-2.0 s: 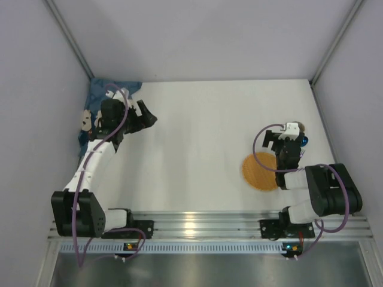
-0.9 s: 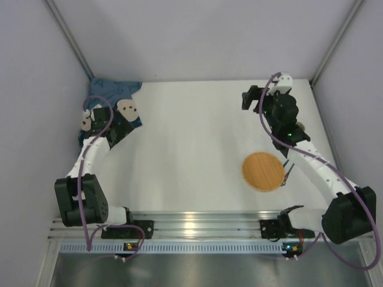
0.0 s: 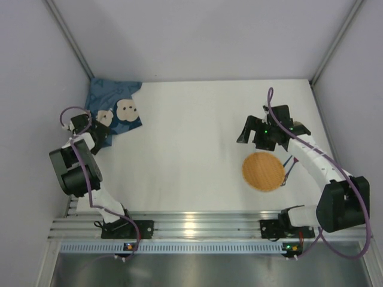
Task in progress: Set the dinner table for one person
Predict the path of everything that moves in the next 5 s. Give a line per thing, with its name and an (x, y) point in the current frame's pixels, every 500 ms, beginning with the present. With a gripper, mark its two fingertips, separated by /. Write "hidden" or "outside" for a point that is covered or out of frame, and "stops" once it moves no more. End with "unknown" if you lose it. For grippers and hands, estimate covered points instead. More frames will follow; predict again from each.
blue cartoon placemat: (111, 111) (113, 109) (137, 112) (185, 120) (207, 123) (207, 123) (207, 123) (209, 124) (204, 131) (202, 133) (201, 132)
robot's left gripper: (99, 147)/(109, 132) (106, 129)/(106, 129) (150, 122)/(150, 122) (197, 147)/(202, 148) (180, 135)/(196, 135) (148, 143)/(163, 136) (168, 133)/(177, 127) (180, 137)/(180, 137) (154, 146)/(155, 146) (147, 151)/(147, 151) (135, 152)/(150, 141)
robot's right gripper: (238, 141)/(256, 147) (238, 145)/(256, 150) (237, 139)/(255, 144) (236, 137)/(253, 143) (233, 138)/(251, 144) (222, 143)/(237, 151) (221, 146)/(223, 147) (231, 144)/(231, 144) (255, 144)/(255, 144) (258, 152)/(258, 152) (250, 142)/(266, 149)

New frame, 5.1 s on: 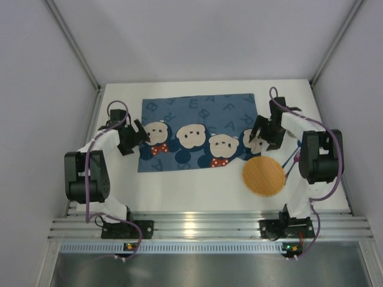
round woven orange plate: (264, 176) (264, 176) (266, 179) (266, 179) (266, 179) (263, 171) (266, 163) (255, 143) (202, 117) (192, 122) (193, 126)
robot's left gripper: (134, 151)/(149, 141) (136, 155)/(152, 144) (143, 163)/(159, 154) (143, 163)/(160, 155) (144, 164)/(161, 156) (145, 165)/(162, 157) (147, 167)/(164, 159) (150, 164)/(167, 157) stops
robot's right gripper: (250, 141)/(267, 149) (260, 157)/(279, 166) (266, 176)/(283, 190) (265, 186)/(281, 201) (265, 187)/(280, 202) (272, 180)/(275, 182) (279, 170)/(279, 171) (271, 146)/(271, 146) (214, 112)/(215, 113) (205, 121)/(205, 122) (205, 129)/(213, 134)

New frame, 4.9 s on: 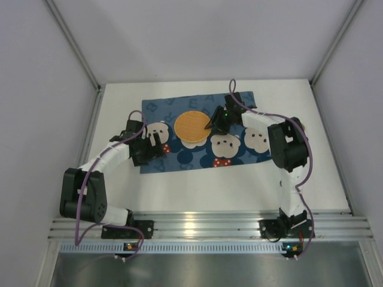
small beige cup: (296, 129) (296, 129) (296, 129) (296, 128) (296, 126) (270, 106) (238, 99) (240, 108) stops
robot's left gripper: (148, 163)/(165, 156) (148, 163)/(165, 156) (151, 163)/(168, 156) (153, 158)/(170, 150) (151, 152)/(155, 150) (144, 153)/(158, 145) (136, 155)/(153, 147) (136, 158)/(153, 150) (140, 160)/(156, 151) (149, 166)/(165, 158) (148, 165)/(164, 157)
robot's right gripper: (205, 129)/(212, 133) (250, 96)/(259, 107) (300, 122)/(307, 132) (303, 129)/(308, 135) (302, 132)/(302, 133) (274, 110)/(274, 110) (243, 105)/(243, 106) (244, 110)/(247, 112) (275, 110)/(281, 114) (294, 159)/(302, 165) (294, 168)/(297, 170)

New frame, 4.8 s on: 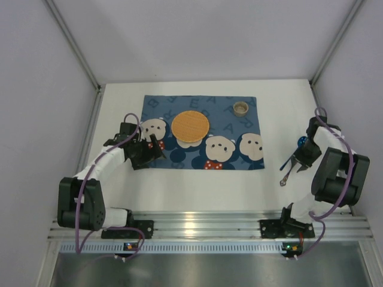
purple metal fork: (292, 167) (287, 163) (282, 160) (269, 152) (253, 143) (239, 137) (225, 132) (211, 127) (177, 126) (163, 127) (160, 127)
robot's left gripper: (149, 166)/(165, 158) (147, 165)/(164, 157) (147, 163)/(164, 155) (190, 143)/(205, 142) (225, 157)/(238, 159) (232, 158)/(240, 159) (238, 158)/(238, 158) (209, 145)/(209, 145) (169, 137)/(169, 137) (164, 136)/(164, 136) (158, 139)/(158, 139)
robot's right gripper: (294, 168)/(298, 171) (292, 166)/(296, 169) (294, 167)/(294, 168) (266, 145)/(266, 146) (251, 140)/(252, 140) (245, 141)/(246, 141) (244, 141)/(244, 141) (229, 125)/(246, 137) (229, 130)/(246, 141) (229, 133)/(246, 144) (238, 132)/(255, 142)

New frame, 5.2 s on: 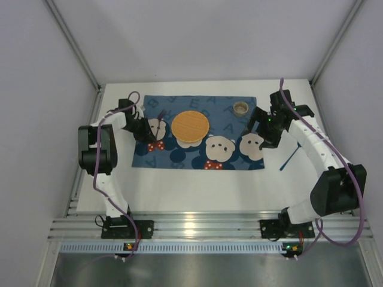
blue metal spoon: (294, 152) (294, 152) (294, 152) (294, 152) (293, 151) (283, 139) (219, 126) (218, 130) (219, 133) stops
robot's left gripper: (154, 141)/(156, 140) (146, 143)/(153, 139) (147, 141)/(154, 137) (157, 147)/(164, 143) (159, 143)/(165, 139) (167, 137)/(173, 134) (160, 136)/(177, 129) (145, 144)/(164, 136) (146, 146)/(165, 139) (139, 133)/(159, 127) (115, 143)/(138, 139)
robot's right gripper: (243, 135)/(260, 146) (272, 142)/(289, 155) (295, 150)/(308, 161) (294, 148)/(301, 153) (298, 149)/(299, 149) (293, 133)/(293, 133) (219, 116)/(220, 116) (218, 123)/(218, 123) (214, 126)/(226, 126) (216, 102)/(238, 100) (226, 140)/(246, 137)

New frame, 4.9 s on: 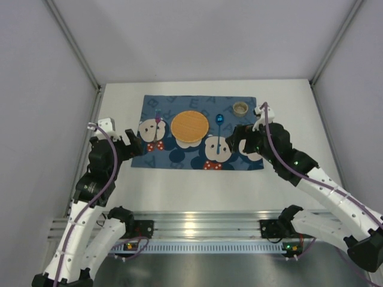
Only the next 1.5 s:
robot's right gripper: (226, 138)/(247, 135) (229, 147)/(248, 147) (239, 160)/(256, 155) (251, 150)/(269, 149)

